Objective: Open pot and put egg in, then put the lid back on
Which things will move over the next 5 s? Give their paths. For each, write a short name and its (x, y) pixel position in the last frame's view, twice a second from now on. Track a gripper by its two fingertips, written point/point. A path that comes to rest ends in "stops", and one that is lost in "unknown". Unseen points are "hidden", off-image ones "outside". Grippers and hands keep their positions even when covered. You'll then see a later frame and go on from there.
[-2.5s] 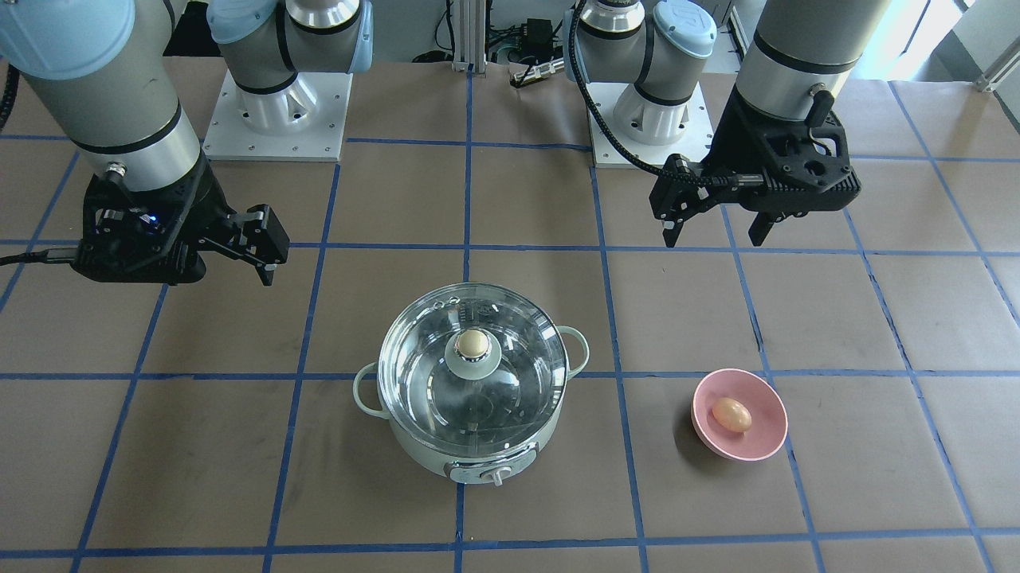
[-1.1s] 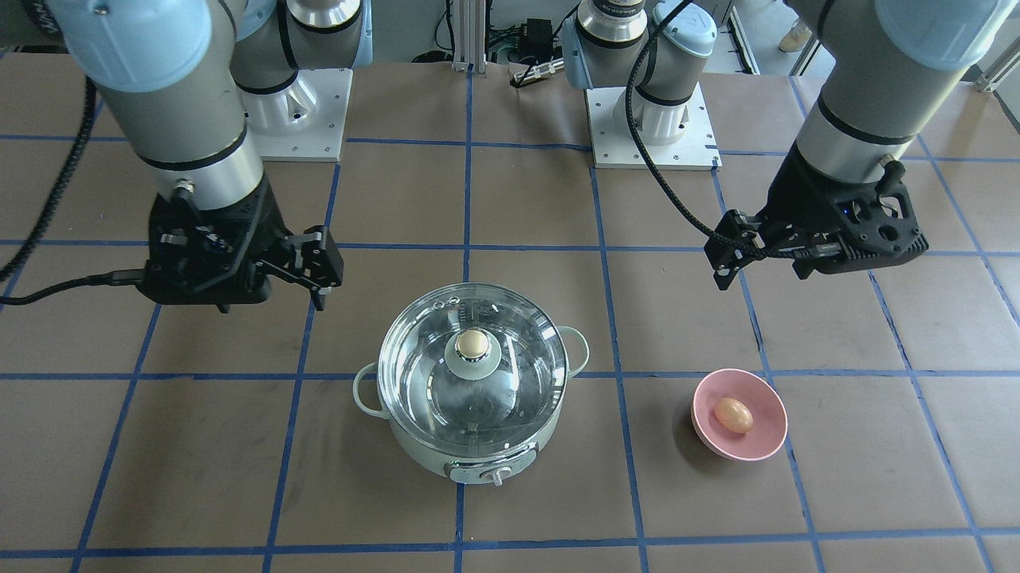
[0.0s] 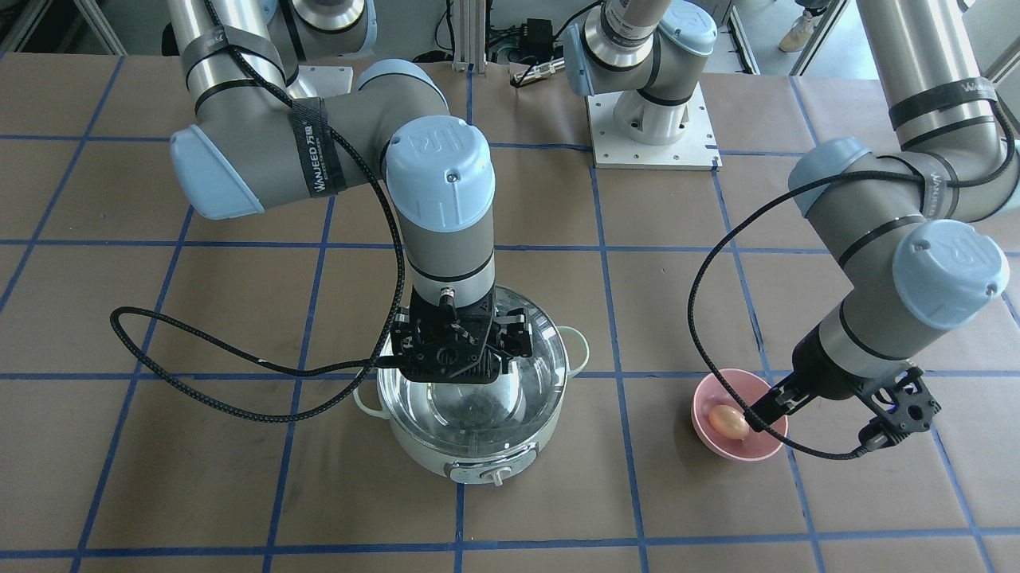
glass pot lid with knob: (472, 363) (471, 364) (470, 364) (449, 364) (406, 363) (349, 361) (278, 358) (207, 355) (197, 356) stops
brown egg: (728, 420) (728, 418) (728, 415) (729, 412) (730, 409) (729, 409) (728, 412) (727, 415) (729, 386) (706, 359) (605, 338)
robot's left gripper: (803, 388)/(756, 422) (784, 397)/(741, 430) (770, 392)/(728, 425) (765, 398)/(724, 431) (756, 396)/(717, 428) (752, 405)/(717, 434) (745, 411)/(716, 435) (742, 415)/(721, 431) (758, 399)/(737, 415) (720, 355)/(692, 369) (626, 335)/(594, 345)
robot's right gripper: (504, 371)/(432, 370) (503, 365)/(433, 364) (496, 364)/(440, 363) (485, 363)/(449, 365) (435, 352)/(394, 357) (327, 345)/(282, 353) (252, 347)/(205, 355) (226, 344)/(179, 353) (209, 345)/(161, 354) stops

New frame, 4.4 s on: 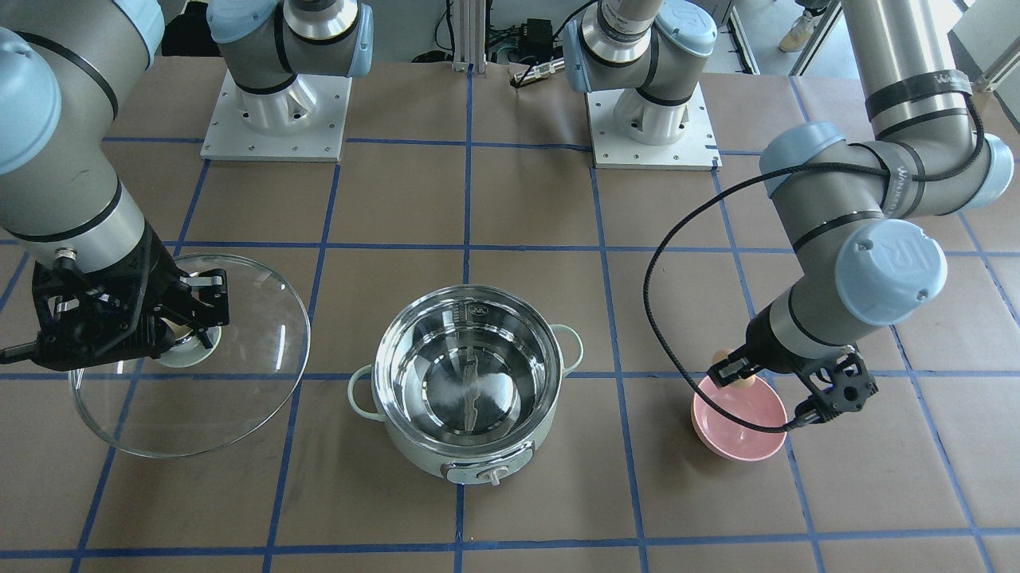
glass pot lid with knob: (190, 357) (191, 357) (191, 357) (191, 357) (191, 357) (191, 357) (191, 357) (191, 357) (191, 357) (191, 357) (221, 355)
brown egg: (732, 364) (631, 343) (554, 339) (502, 352) (491, 360) (479, 368) (473, 373) (473, 373) (473, 374) (474, 371) (480, 364)
robot's left gripper: (740, 362)/(714, 377) (654, 342)/(622, 353) (559, 329)/(524, 334) (518, 358)/(484, 360) (499, 375)/(466, 377) (487, 376)/(455, 378) (487, 378)/(455, 381) (488, 375)/(457, 378) (491, 373)/(455, 376) (502, 370)/(444, 374) (507, 356)/(440, 360)

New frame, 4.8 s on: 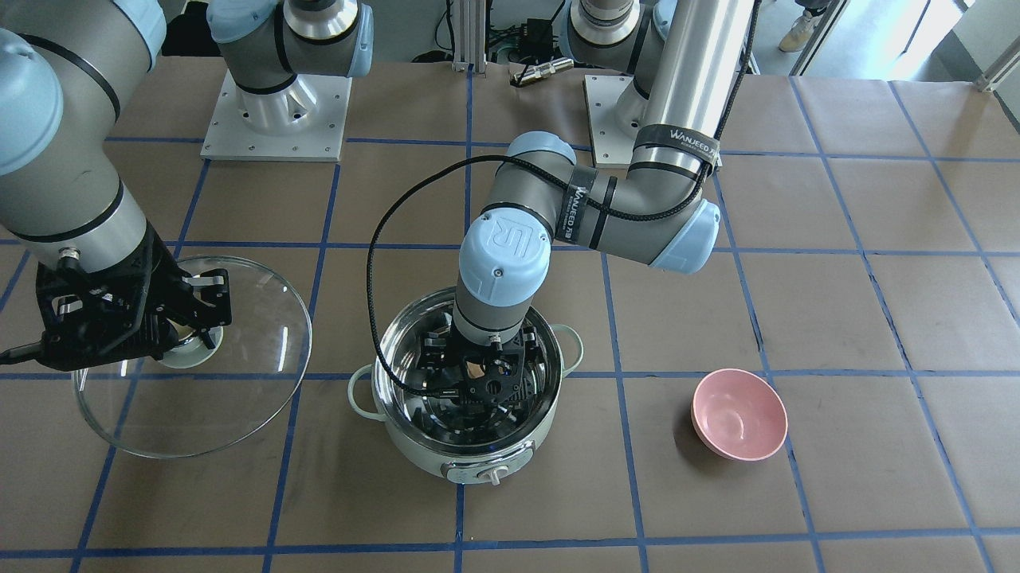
glass pot lid with knob: (191, 357) (251, 354) (311, 351) (366, 354) (417, 361) (467, 368) stops
brown egg: (475, 369) (486, 360) (497, 350) (502, 345) hidden hidden hidden hidden hidden hidden hidden
robot's left gripper: (505, 366)/(441, 370) (511, 343)/(440, 345) (590, 305)/(512, 311) (696, 220)/(610, 218) (765, 200)/(682, 200) (790, 224)/(712, 228) (747, 237)/(668, 236) (745, 241)/(665, 240) stops
robot's right gripper: (218, 347)/(171, 356) (231, 346)/(185, 354) (310, 341)/(266, 347) (415, 342)/(374, 347) (481, 351)/(443, 355) (489, 357)/(453, 361) (490, 358)/(454, 363) stops

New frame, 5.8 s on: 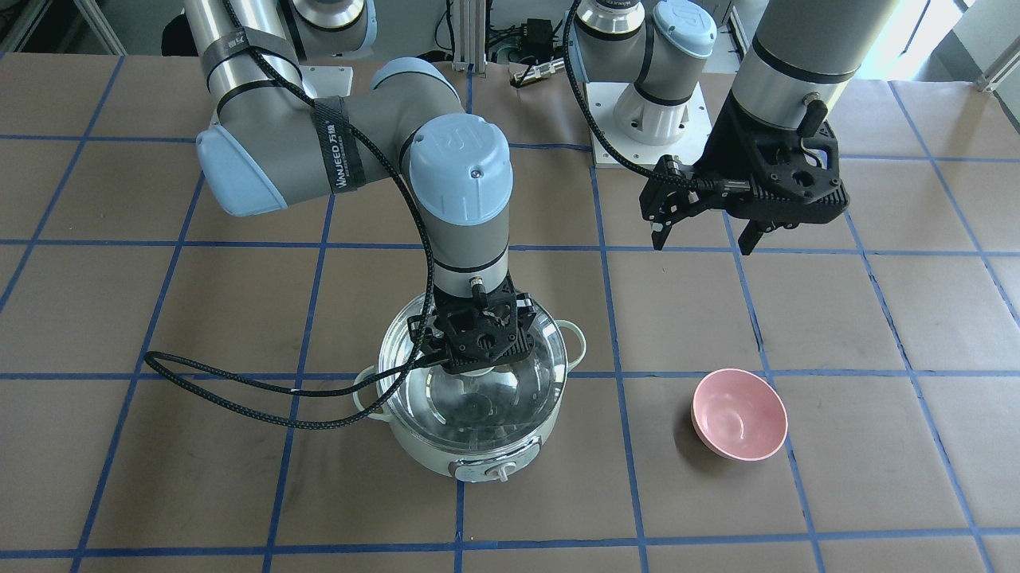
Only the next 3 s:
robot's right gripper: (495, 360)/(460, 367) (495, 359)/(460, 369) (500, 355)/(448, 368) (471, 325)/(397, 339) (341, 309)/(257, 308) (237, 312)/(151, 300) (216, 312)/(130, 298)

